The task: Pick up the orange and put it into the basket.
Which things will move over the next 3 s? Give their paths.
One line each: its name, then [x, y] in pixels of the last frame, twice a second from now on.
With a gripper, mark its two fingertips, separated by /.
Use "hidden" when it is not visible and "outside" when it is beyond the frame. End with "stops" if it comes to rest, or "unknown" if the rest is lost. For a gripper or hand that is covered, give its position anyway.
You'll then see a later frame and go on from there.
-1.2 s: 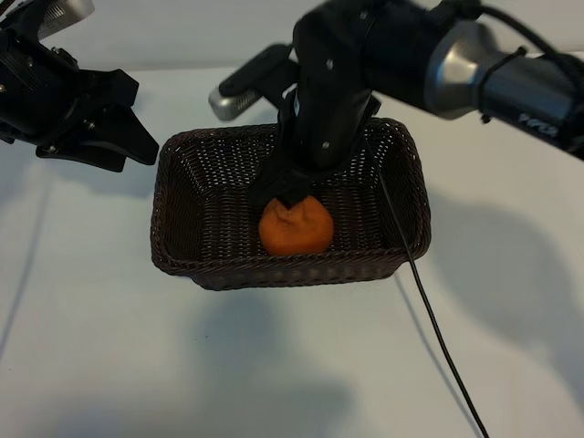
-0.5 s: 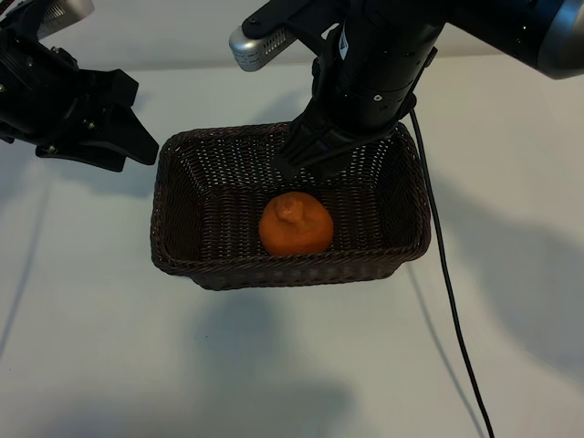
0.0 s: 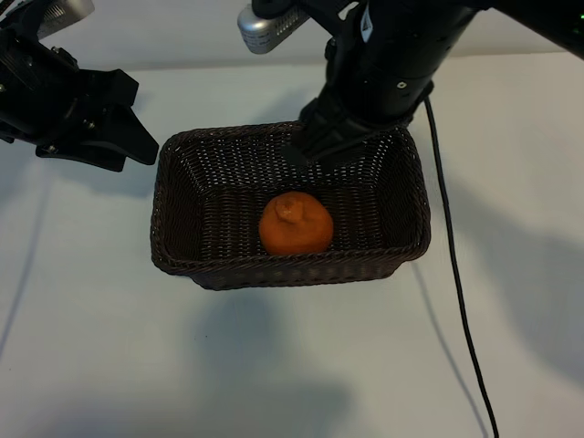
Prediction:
robot's right gripper: [324, 161]/[362, 128] [381, 113]/[425, 84] [512, 121]/[562, 103] [536, 121]/outside [519, 129]/[563, 121] [512, 130]/[555, 122] [512, 130]/[555, 122]

